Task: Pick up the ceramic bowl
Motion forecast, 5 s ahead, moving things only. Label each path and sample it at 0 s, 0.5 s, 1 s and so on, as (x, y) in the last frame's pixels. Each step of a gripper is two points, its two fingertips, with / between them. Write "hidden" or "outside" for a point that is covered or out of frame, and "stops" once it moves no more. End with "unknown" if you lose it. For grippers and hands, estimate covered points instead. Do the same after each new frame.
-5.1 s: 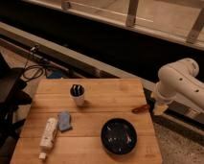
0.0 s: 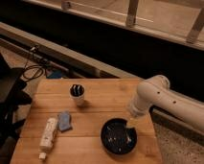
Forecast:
robot gripper: (130, 127)/(129, 108) (129, 127)/(129, 109) (129, 127)/(129, 110) (129, 127)/(128, 112) (129, 128)/(128, 113) (129, 128)/(128, 114) (128, 128)/(128, 115) (128, 127)/(128, 119) (128, 122)/(128, 119) (128, 121)/(128, 114) (124, 133)/(126, 115)

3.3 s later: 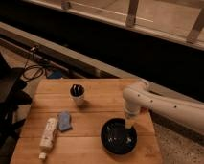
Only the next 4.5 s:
black ceramic bowl: (119, 137) (119, 137) (119, 137) (119, 137) (119, 137) (119, 137) (119, 138) (121, 139) (121, 135) (121, 133)
robot gripper: (128, 128)/(128, 116) (127, 126)/(127, 123) (129, 116)/(129, 114) (125, 128)/(127, 114) (124, 134)/(125, 116) (122, 133)/(124, 118) (122, 127)/(123, 122) (122, 123)/(122, 120) (121, 118)/(122, 115) (122, 116)/(122, 113)

